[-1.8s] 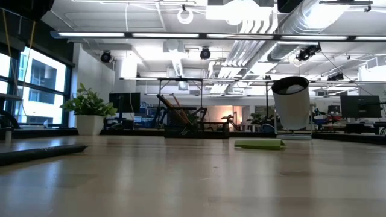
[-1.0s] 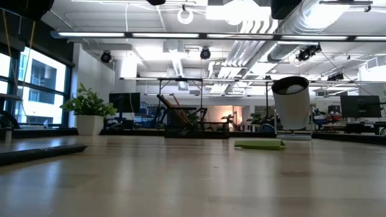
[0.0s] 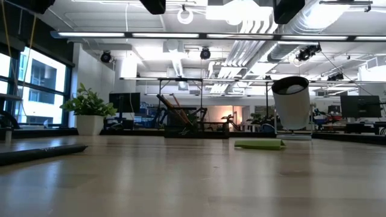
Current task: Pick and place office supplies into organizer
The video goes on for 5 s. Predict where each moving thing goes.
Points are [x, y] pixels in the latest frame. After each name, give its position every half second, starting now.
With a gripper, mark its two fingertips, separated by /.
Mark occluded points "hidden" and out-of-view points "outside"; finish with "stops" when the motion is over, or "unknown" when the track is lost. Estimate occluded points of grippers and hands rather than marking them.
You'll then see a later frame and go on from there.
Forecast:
black pen: hidden [233, 7] [220, 28] [197, 65] [186, 88] [182, 104] [180, 113] stops
robot's left gripper: outside outside [185, 22]/[185, 22] [178, 61]/[178, 61] [179, 78]/[179, 78] [176, 86]/[178, 86] [170, 87]/[177, 87] [166, 86]/[171, 85] [162, 99]/[167, 101] [161, 88]/[166, 92] [163, 95]/[167, 97]
robot's right gripper: outside outside outside outside outside/[292, 6] outside/[297, 4] outside/[297, 5] outside/[299, 5] stops

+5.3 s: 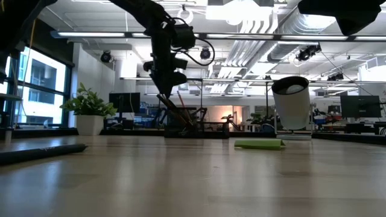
robot's left gripper: [162, 94]/[167, 98] [162, 97]/[166, 100] [166, 97]/[170, 101] [157, 93]/[161, 98] [139, 72]/[142, 74] [133, 50]/[132, 52] [104, 50]/[102, 44] [96, 40]/[94, 25] [47, 118]/[43, 118] [65, 126]/[68, 127] [64, 149]/[67, 155]
robot's right gripper: outside/[300, 7] outside/[301, 7] outside/[300, 7] outside/[302, 8] outside/[310, 9] outside/[315, 9] [296, 8]/[290, 27] [279, 43]/[272, 56] [267, 46]/[262, 58] [260, 49]/[256, 59] [260, 48]/[255, 58]

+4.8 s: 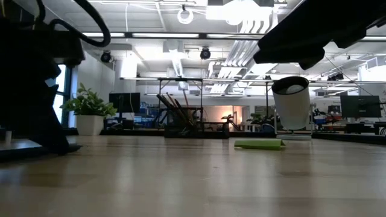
black pen with white lettering: [34, 153] [41, 151] [45, 149] [54, 152] [57, 153] [57, 153] [57, 153] [57, 153] [58, 153] [97, 129] [168, 86]
robot's left gripper: [62, 147]/[65, 152] [62, 149]/[65, 155] [69, 151]/[69, 151] [120, 129]/[119, 129] [78, 67]/[77, 67] outside outside outside outside [9, 50]/outside [41, 27]/[18, 10]
robot's right gripper: [260, 48]/[256, 59] [259, 48]/[255, 58] [259, 48]/[255, 58] [230, 40]/[229, 49] [203, 39]/[201, 50] [129, 69]/[131, 78] [87, 63]/[89, 70] [79, 146]/[82, 145] [88, 158]/[88, 158] [117, 112]/[117, 112] [178, 88]/[177, 88]

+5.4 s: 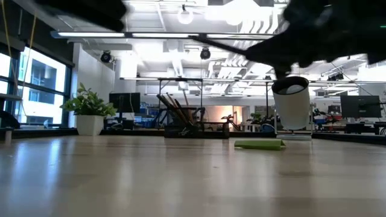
black pen with white lettering: [230, 48] [259, 21] [275, 6] [272, 6] [268, 7] [265, 11] [260, 32] [226, 50] [190, 69] [179, 91] [180, 108]
robot's left gripper: [121, 26]/[121, 14] [237, 11]/[243, 1] [220, 9]/outside [244, 5]/outside [242, 4]/outside [244, 1]/outside [243, 12]/[243, 12] [218, 32]/[218, 31] [189, 50]/[189, 50] [180, 79]/[180, 79] [181, 97]/[181, 97]
robot's right gripper: [244, 55]/[243, 56] [287, 8]/[285, 11] [294, 14]/[292, 17] [289, 13]/[287, 16] [289, 16]/[287, 19] [288, 18]/[287, 20] [284, 32]/[282, 35] [279, 61]/[277, 62] [268, 66]/[271, 67] [253, 84]/[255, 84] [249, 88]/[251, 88]

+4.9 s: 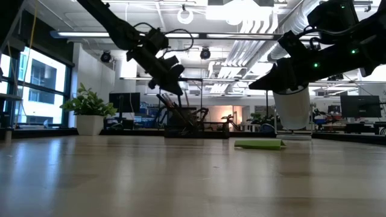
black pen with white lettering: [180, 107] [179, 112] stops
green sticky note pad: [259, 145] [259, 145] [259, 145] [259, 145] [259, 145] [259, 145] [243, 125] [227, 106] [218, 104] [212, 115] [213, 126]
robot's left gripper: [181, 94]/[182, 94] [179, 102]/[181, 102] [176, 84]/[180, 83] [187, 63]/[190, 61] [200, 57]/[201, 53] [201, 65]/[202, 61] [197, 72]/[197, 69] [200, 38]/[200, 36] [186, 43]/[185, 43] [170, 50]/[170, 50] [168, 51]/[168, 51]
robot's right gripper: [249, 88]/[251, 87] [250, 92]/[252, 92] [252, 97]/[251, 98] [285, 128]/[278, 124] [291, 137]/[282, 129] [281, 146]/[273, 137] [271, 140]/[270, 138] [232, 101]/[231, 101] [217, 89]/[217, 89] [213, 108]/[213, 108] [213, 113]/[214, 113]

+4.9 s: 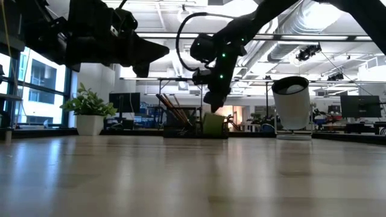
green sticky note pad: [213, 124] [212, 131] stops
robot's right gripper: [213, 112]/[214, 112] [211, 117]/[212, 115] [212, 123]/[212, 123] [215, 129]/[215, 129] [212, 138]/[212, 138] [218, 140]/[218, 140] [209, 132]/[209, 132] [215, 126]/[215, 126] [218, 115]/[216, 113] [218, 123]/[215, 120] [221, 124]/[219, 123]

